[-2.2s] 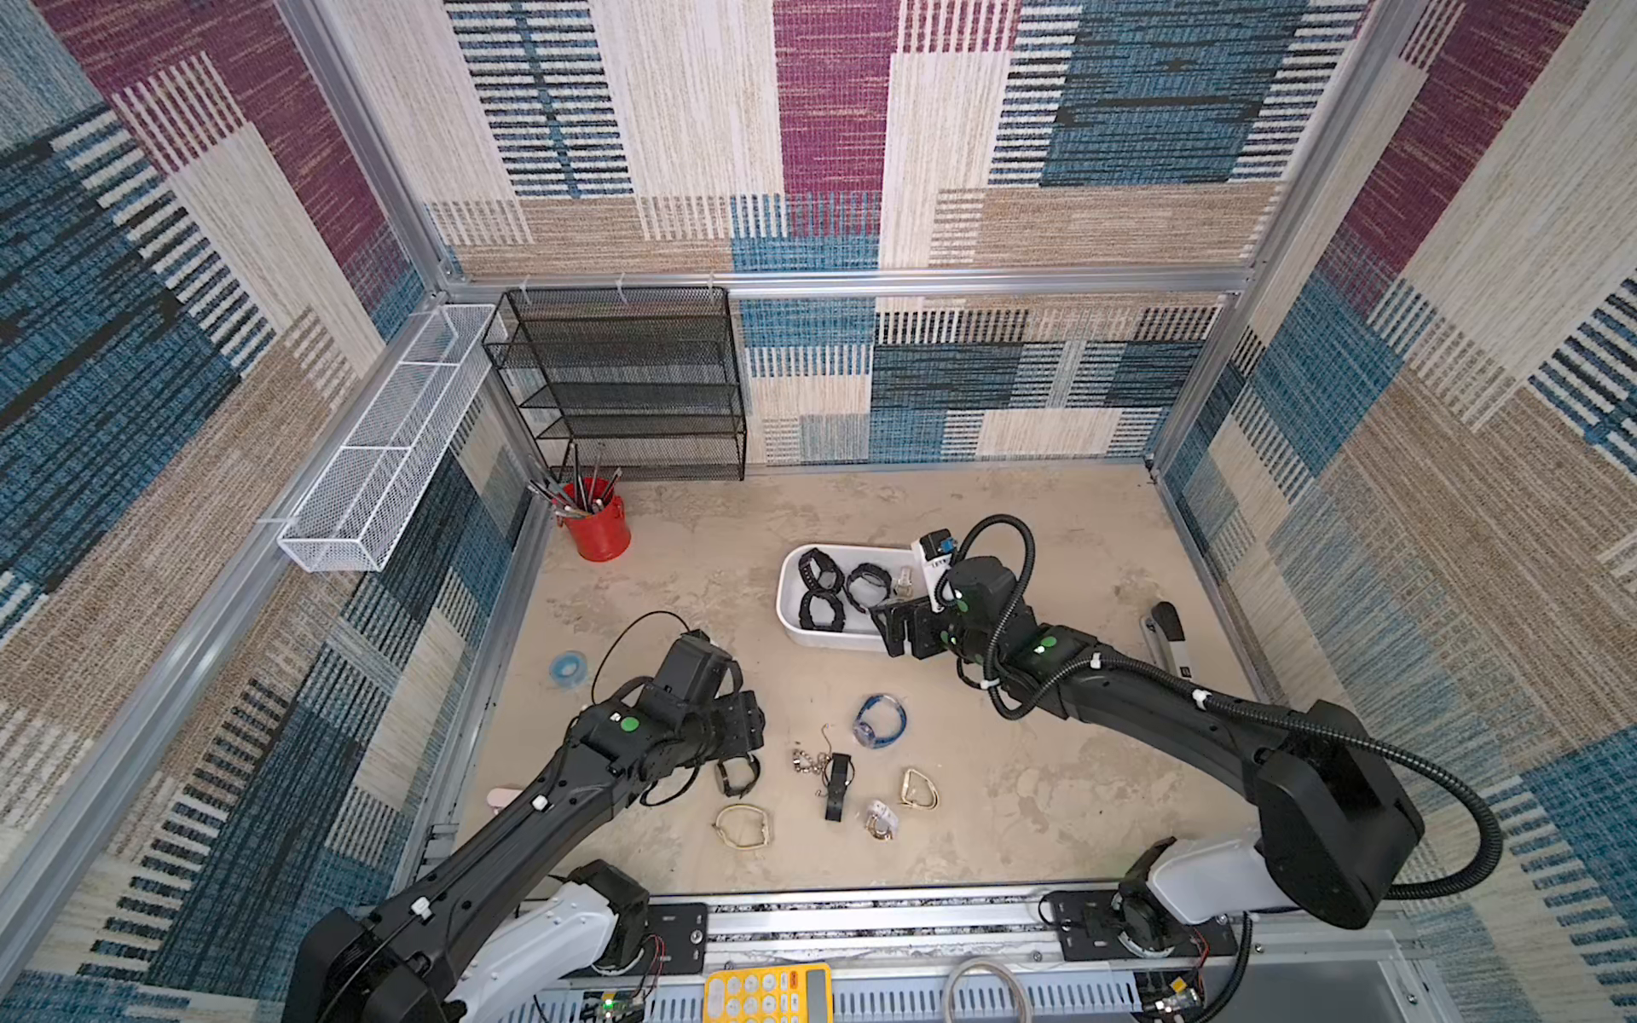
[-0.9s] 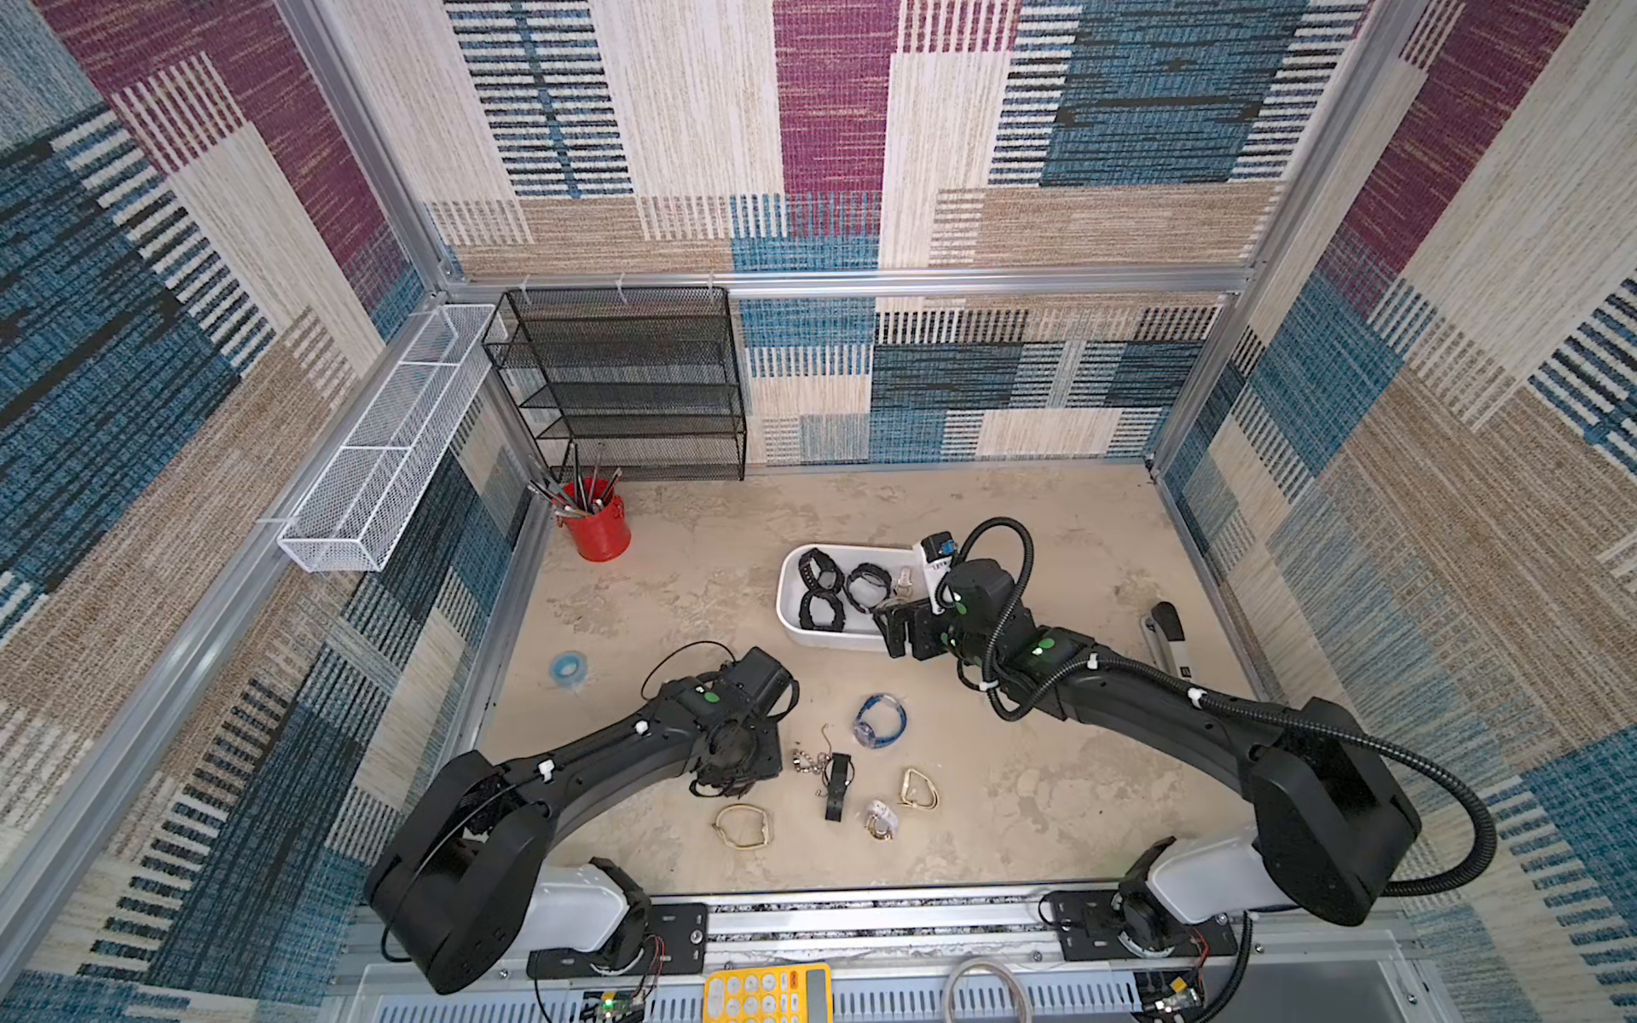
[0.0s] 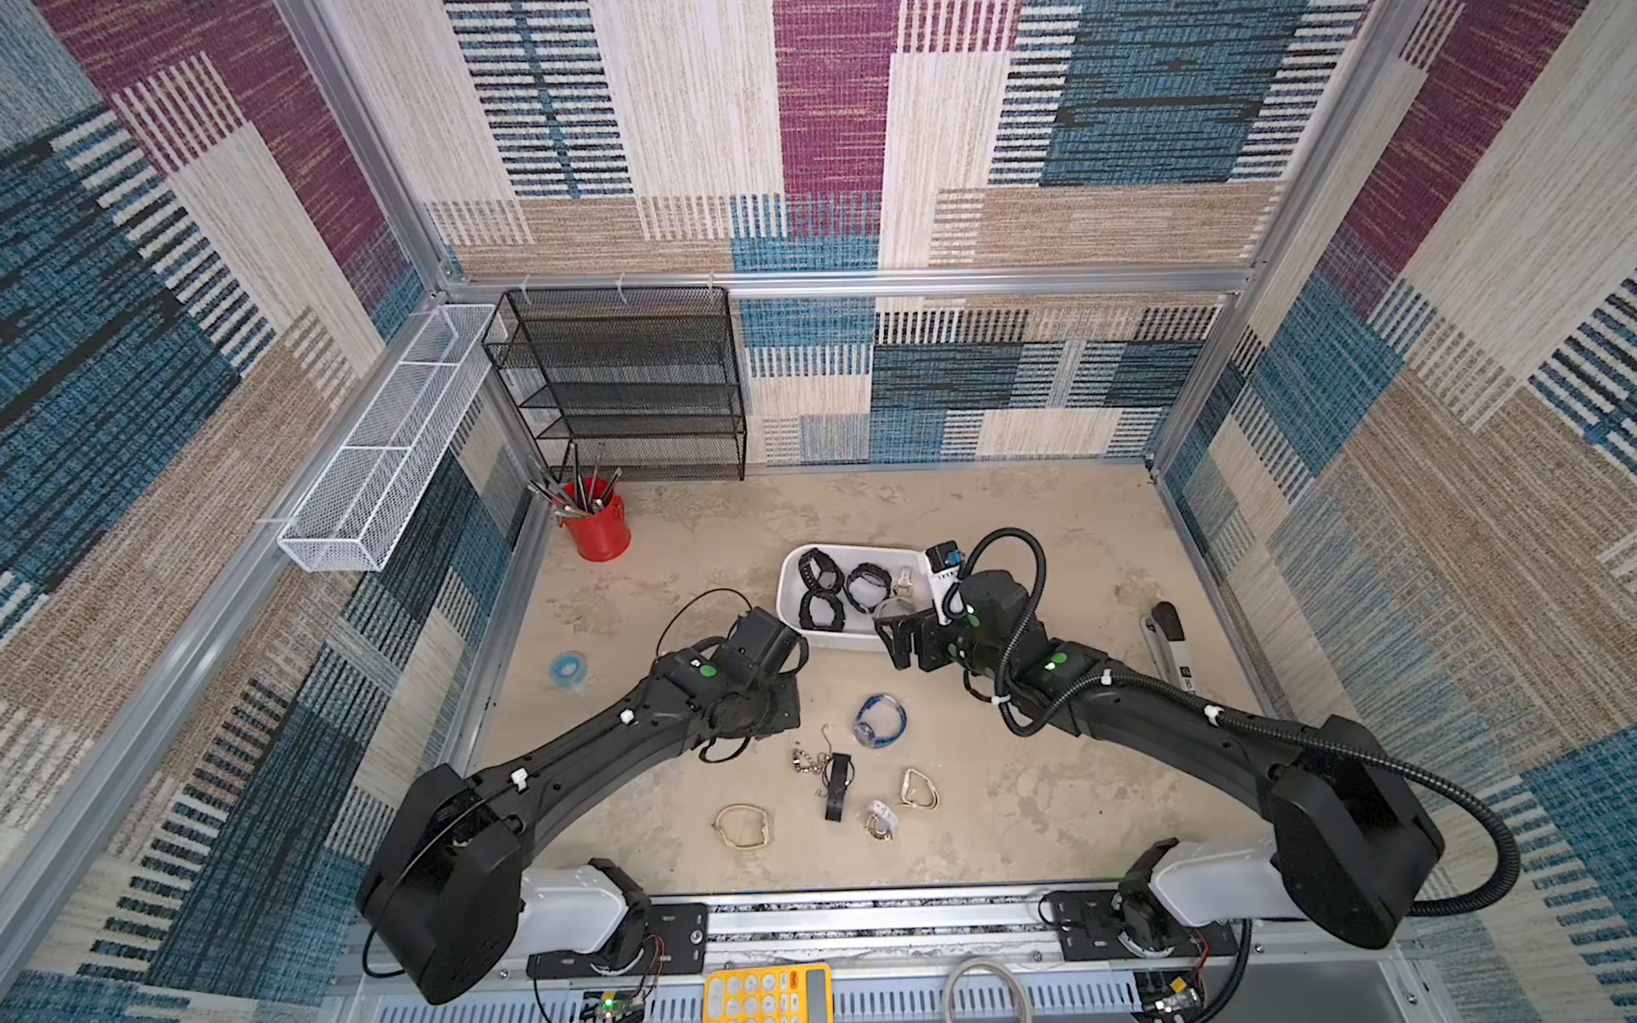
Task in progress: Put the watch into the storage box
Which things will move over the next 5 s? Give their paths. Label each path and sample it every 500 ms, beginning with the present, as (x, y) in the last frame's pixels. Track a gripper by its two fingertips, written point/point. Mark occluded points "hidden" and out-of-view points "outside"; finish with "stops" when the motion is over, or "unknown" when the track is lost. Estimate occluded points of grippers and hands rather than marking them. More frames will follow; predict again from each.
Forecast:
robot's left gripper: (778, 711)/(782, 711) (825, 634)/(829, 634) (858, 607)/(862, 608) (874, 602)/(877, 603) (862, 598)/(897, 603) (857, 605)/(913, 613) (837, 600)/(896, 607) (800, 653)/(857, 664) (773, 667)/(832, 678) stops
robot's right gripper: (876, 624)/(932, 605) (876, 651)/(925, 622) (892, 652)/(945, 629) (896, 654)/(949, 633) (896, 651)/(950, 631) (899, 650)/(953, 631) (905, 651)/(958, 631) (918, 676)/(969, 652) (916, 691)/(962, 674) (923, 751)/(961, 738) (924, 782)/(956, 772)

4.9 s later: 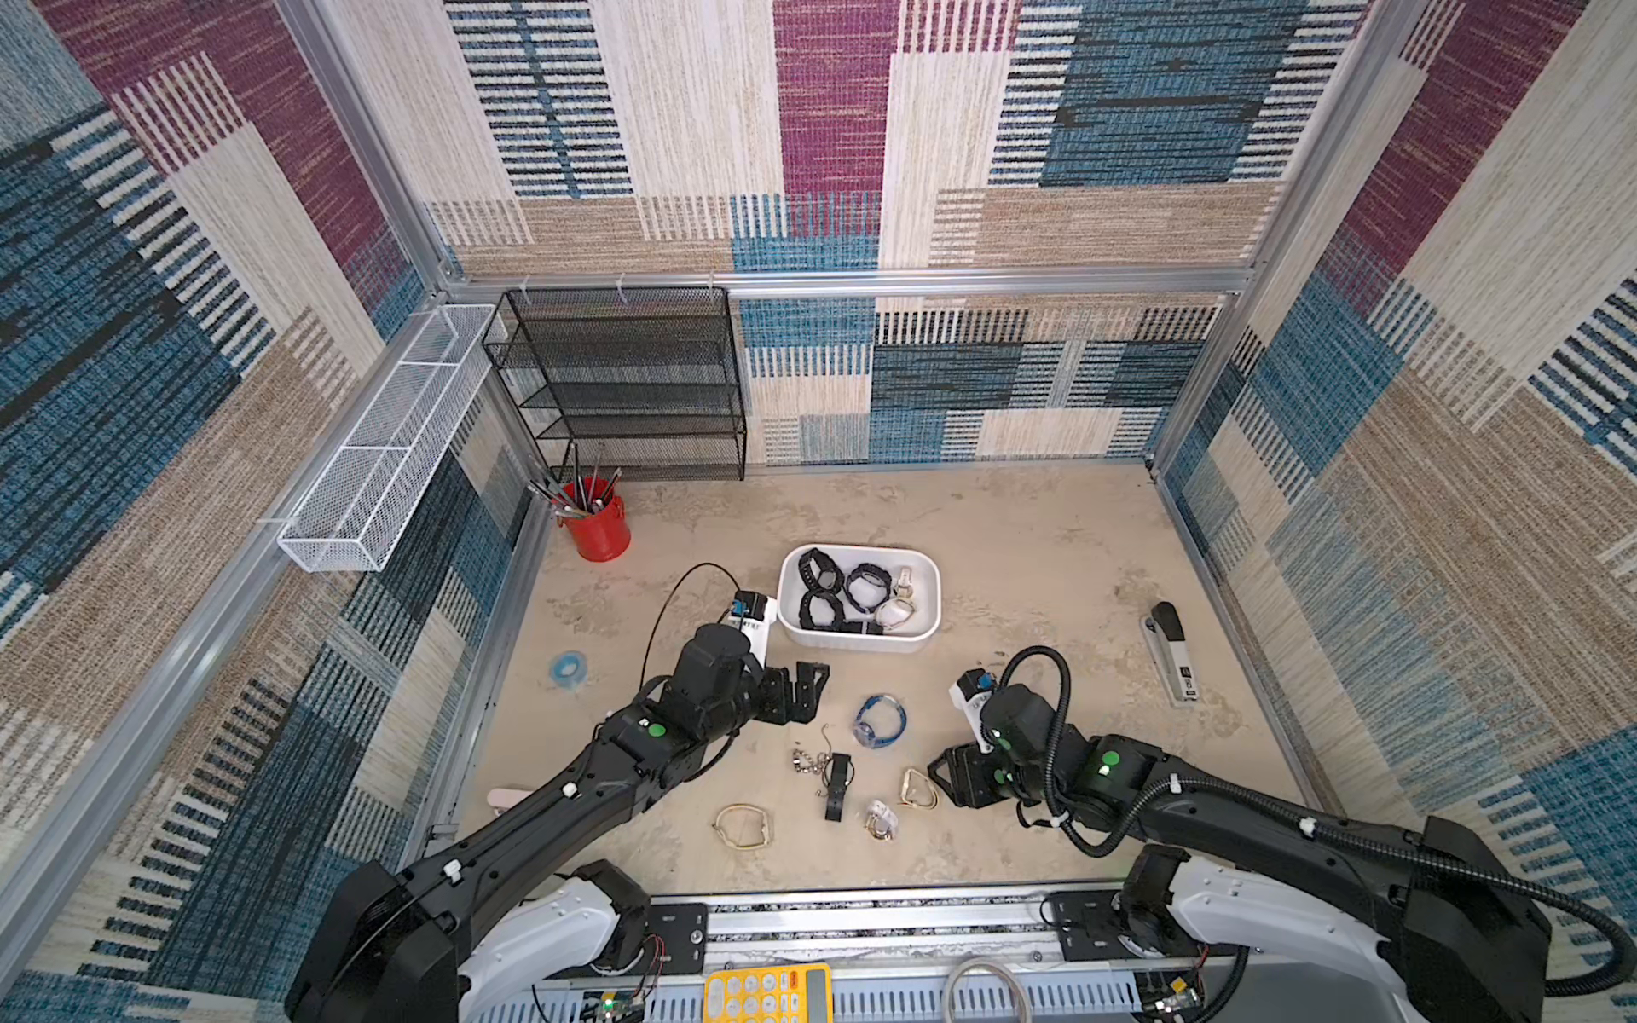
small gold watch: (918, 788) (918, 786) (915, 779) (908, 762) (875, 711) (859, 629) (849, 609) hidden hidden (854, 616) (854, 616)
robot's left gripper: (767, 661)/(827, 671) (767, 662)/(827, 672) (753, 663)/(814, 672) (754, 674)/(815, 682) (760, 673)/(819, 682) (754, 674)/(814, 682) (746, 679)/(807, 686) (744, 679)/(805, 685) (743, 679)/(804, 684) (748, 678)/(809, 682) (717, 719)/(774, 714)
robot's right gripper: (929, 773)/(961, 764) (921, 790)/(947, 781) (917, 776)/(922, 775) (912, 749)/(915, 748) (884, 690)/(886, 689) (866, 622)/(868, 621) (856, 602)/(858, 601) (853, 605)/(858, 604) (837, 588)/(889, 572) (872, 632)/(925, 609) (872, 627)/(925, 605)

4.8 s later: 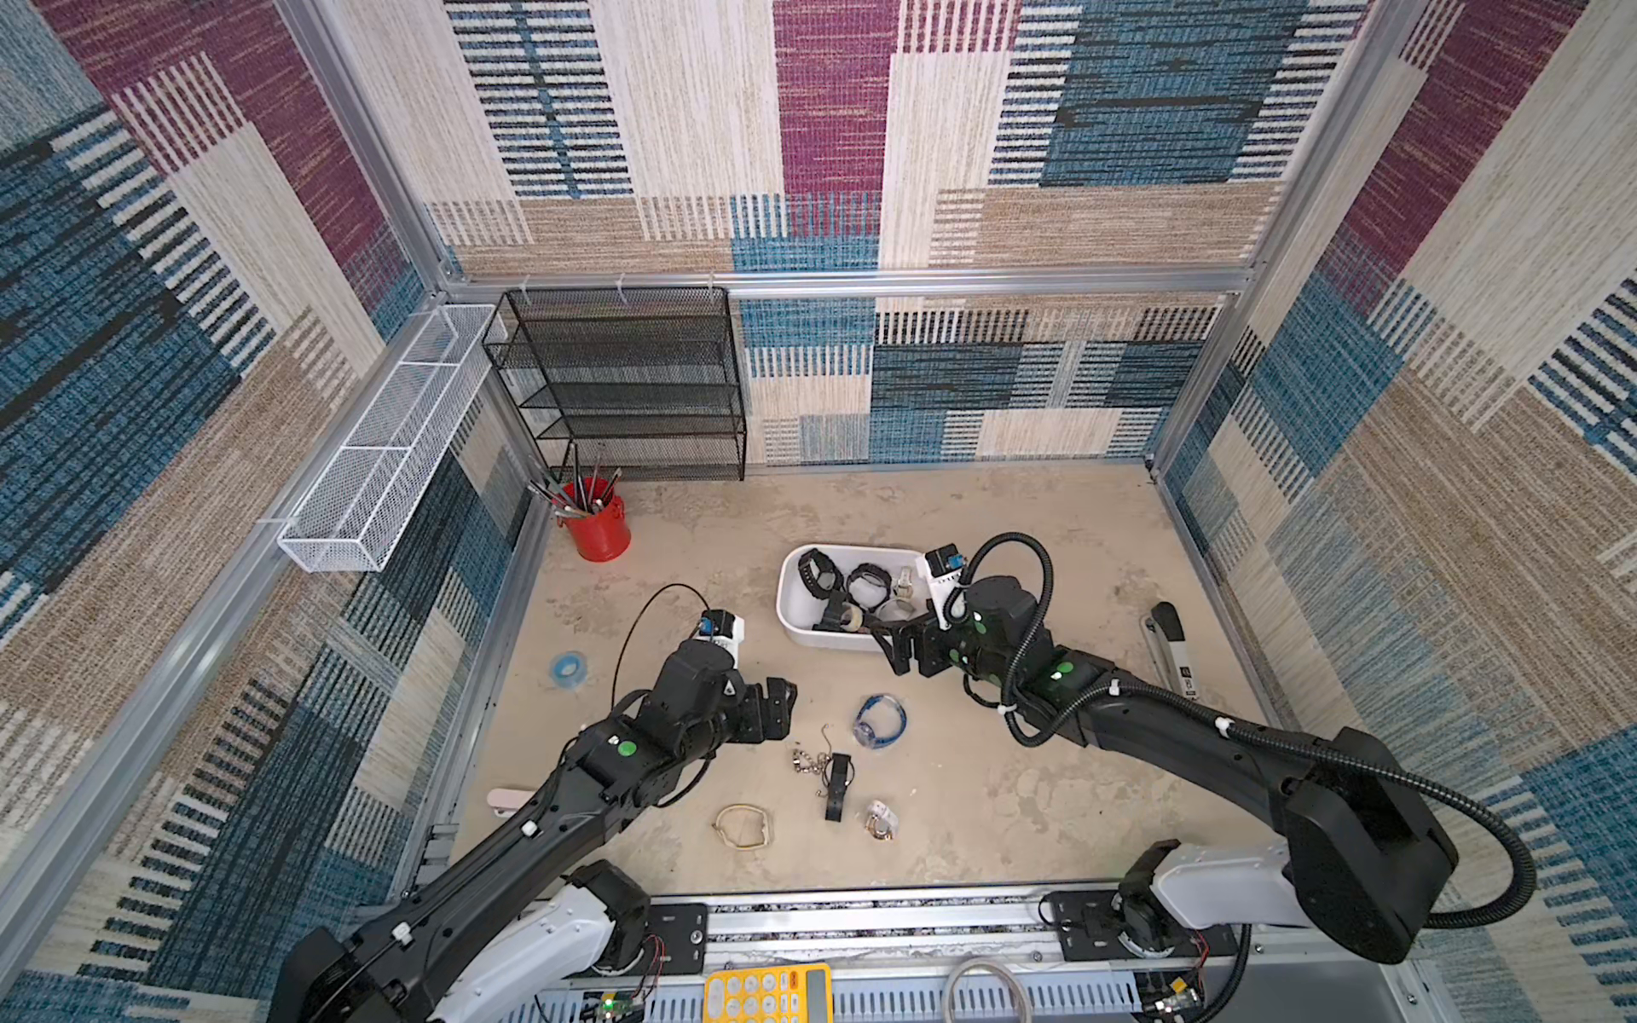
beige strap watch: (742, 826) (742, 826) (743, 826) (745, 826) (750, 829) (757, 822) (771, 765) (800, 684) (845, 638) (878, 614) (892, 613)
robot's left gripper: (734, 690)/(795, 691) (700, 784)/(744, 771) (690, 838)/(724, 826) (693, 832)/(728, 823) (713, 832)/(731, 827) (726, 825)/(730, 824) (750, 742)/(754, 741) (794, 636)/(798, 635) (854, 587)/(858, 587) (880, 587)/(883, 587) (882, 597)/(885, 597)

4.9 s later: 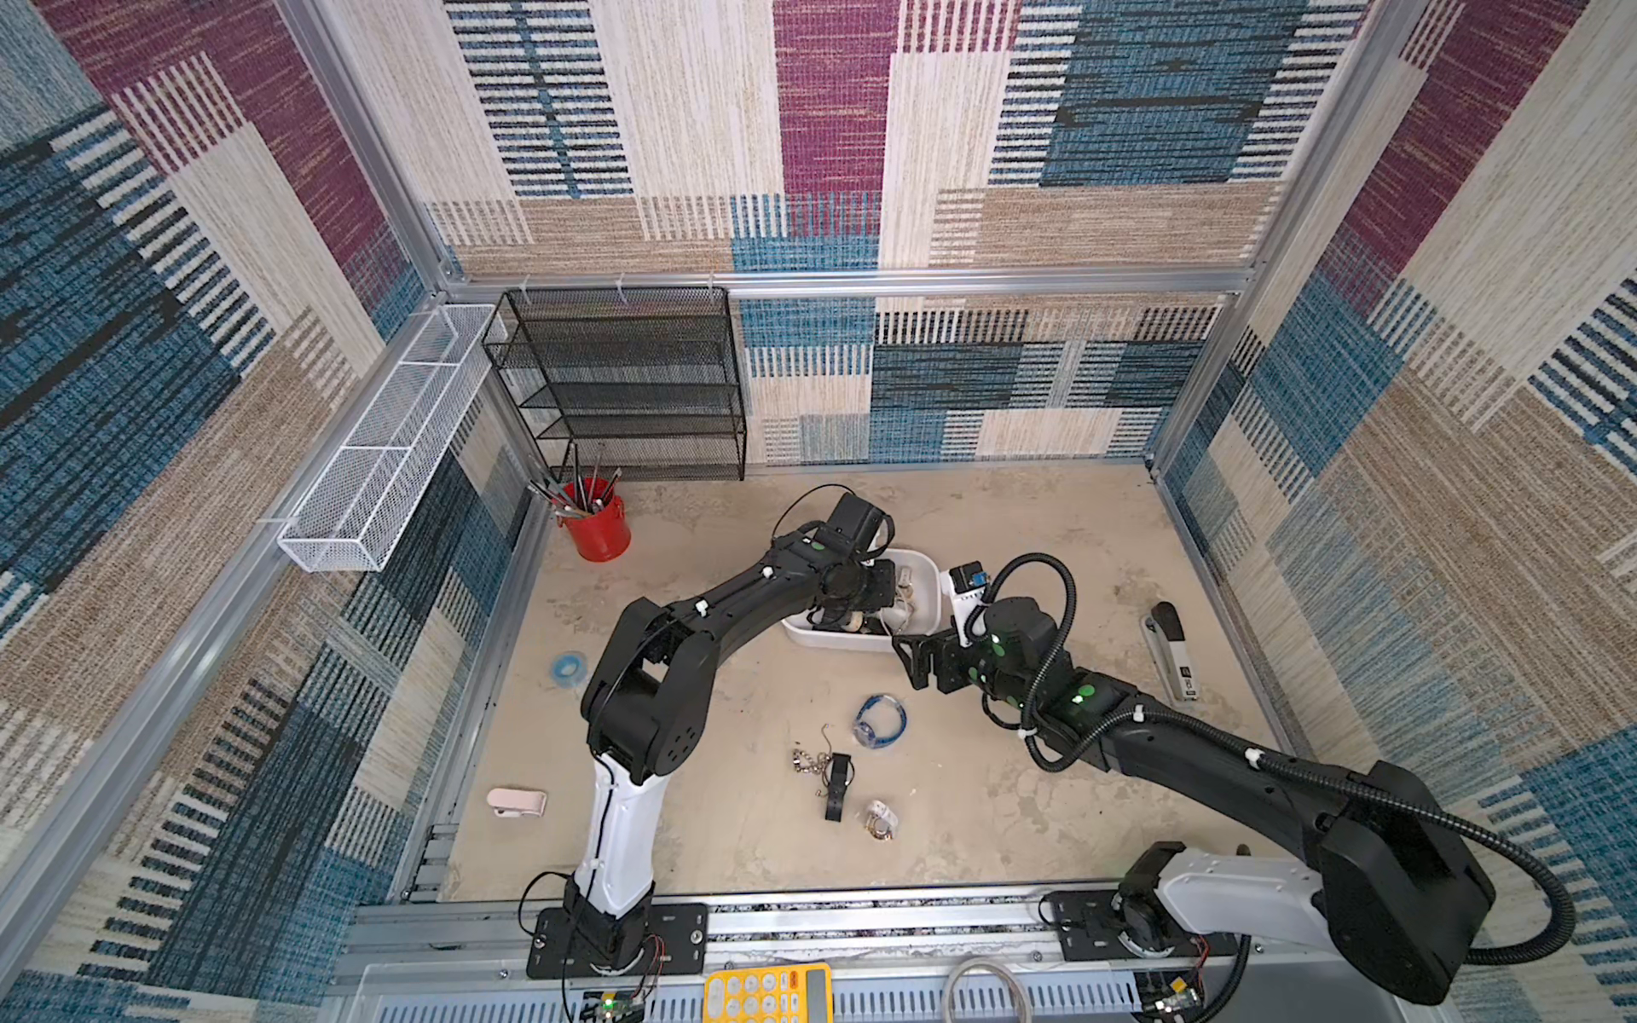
blue watch: (880, 721) (880, 721) (880, 721) (880, 721) (880, 721) (880, 721) (880, 721) (874, 721) (869, 697) (861, 644) (859, 615)
robot's left gripper: (883, 595)/(886, 595) (862, 591)/(904, 590) (852, 583)/(912, 583) (805, 594)/(868, 596) (741, 660)/(805, 662) (736, 676)/(799, 677) (738, 677)/(801, 679) (738, 678)/(801, 678) (736, 684)/(799, 683) (727, 683)/(790, 682) (714, 692)/(778, 690)
robot's right gripper: (894, 640)/(950, 621) (899, 632)/(955, 615) (901, 632)/(958, 614) (900, 633)/(956, 616) (891, 645)/(946, 627) (901, 686)/(944, 672) (894, 705)/(924, 694) (882, 712)/(896, 706) (885, 695)/(888, 694) (873, 633)/(876, 632) (870, 590)/(873, 589)

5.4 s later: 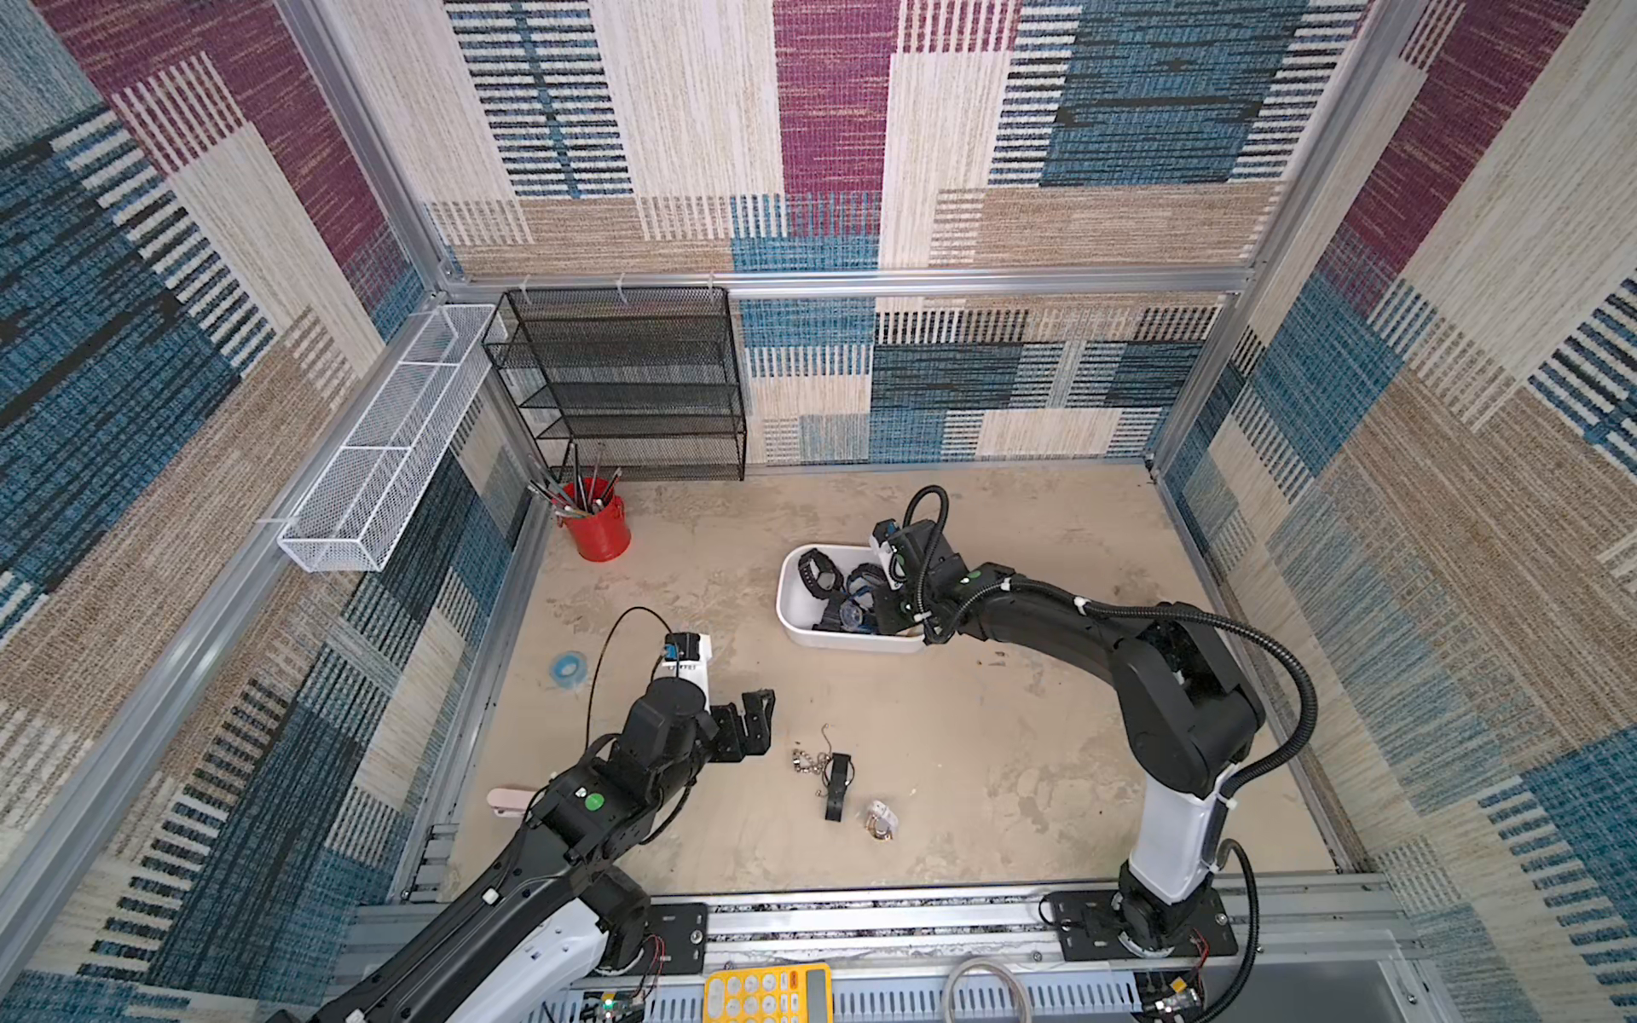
robot's left gripper: (707, 698)/(772, 695) (709, 699)/(773, 696) (721, 697)/(785, 695) (739, 693)/(796, 690) (760, 745)/(812, 745) (802, 776)/(851, 785) (818, 787)/(861, 797) (831, 795)/(845, 799) (829, 775)/(840, 777) (831, 704)/(842, 706) (822, 622)/(833, 624)
robot's right gripper: (882, 602)/(884, 601) (880, 608)/(898, 602) (878, 608)/(933, 592) (885, 604)/(940, 587) (886, 603)/(942, 586) (889, 602)/(945, 586) (896, 608)/(953, 593) (900, 610)/(958, 595) (900, 609)/(958, 594) (900, 609)/(957, 594) (890, 634)/(938, 606)

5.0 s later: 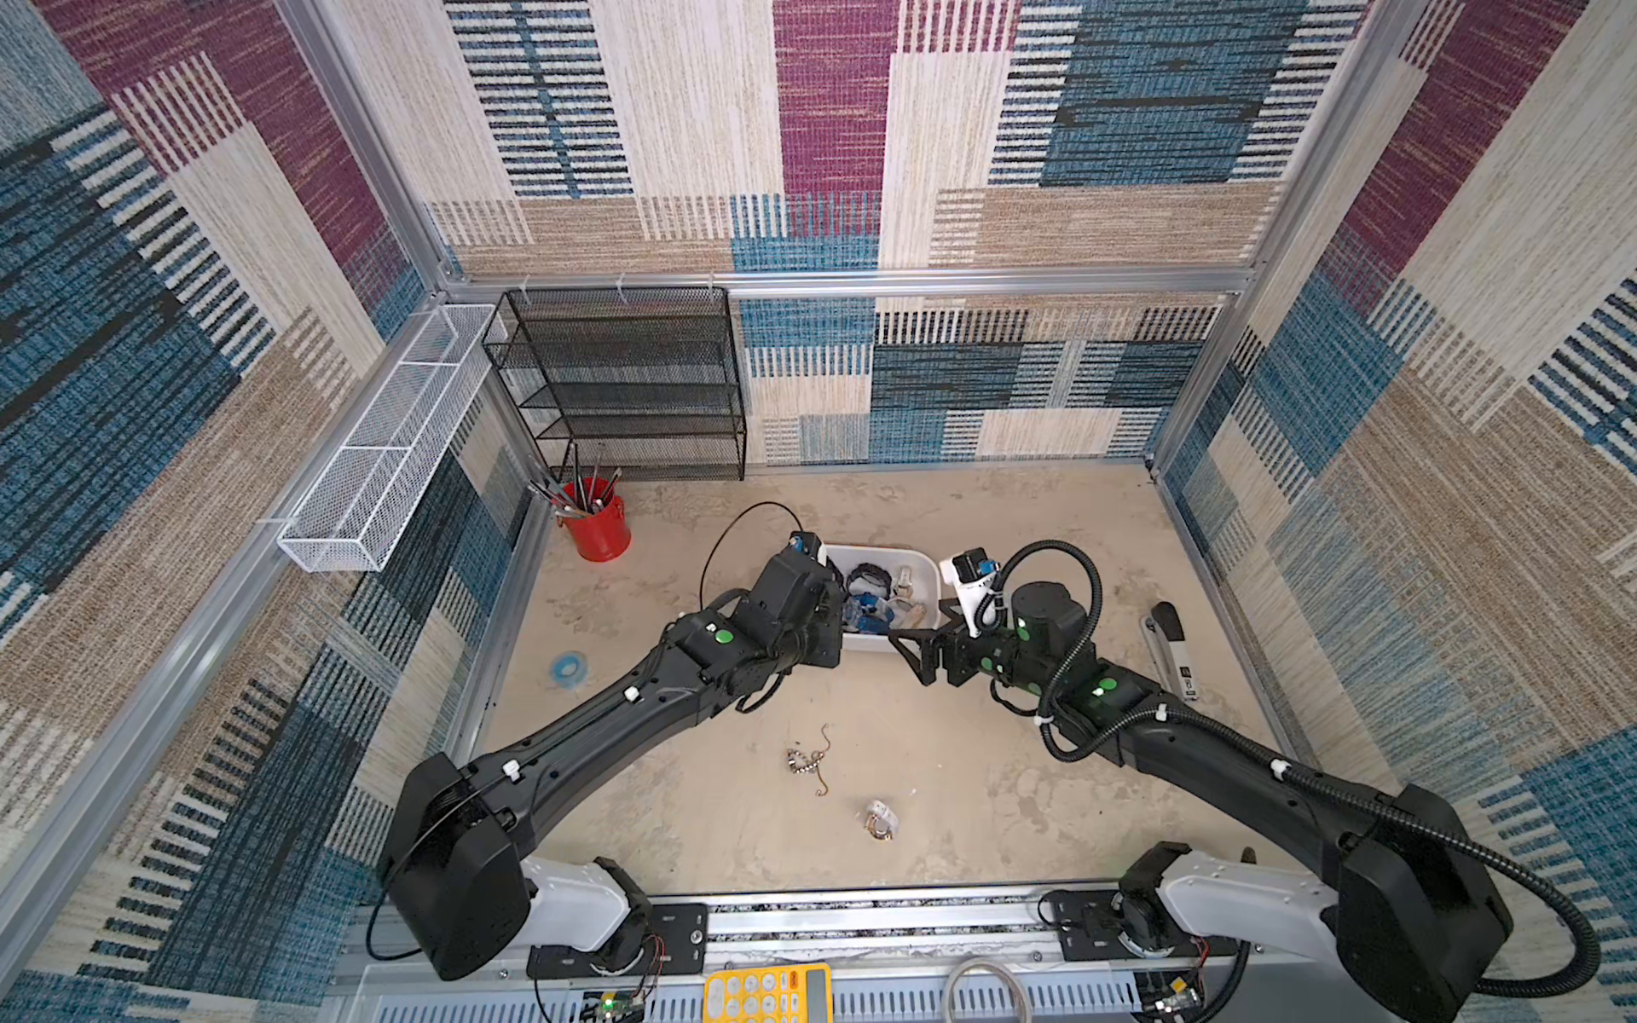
robot's left gripper: (822, 622)/(833, 624) (819, 595)/(829, 597) (806, 591)/(816, 593) (798, 599)/(808, 599) (780, 596)/(840, 597) (767, 614)/(828, 615) (744, 640)/(806, 639) (740, 645)/(802, 643) stops
robot's right gripper: (890, 634)/(938, 606) (890, 637)/(937, 608) (891, 635)/(941, 609) (891, 632)/(941, 606) (890, 628)/(940, 603) (893, 631)/(944, 607) (887, 712)/(930, 683) (889, 781)/(925, 749) (877, 821)/(909, 786) (869, 821)/(888, 800) (869, 800)/(875, 794)

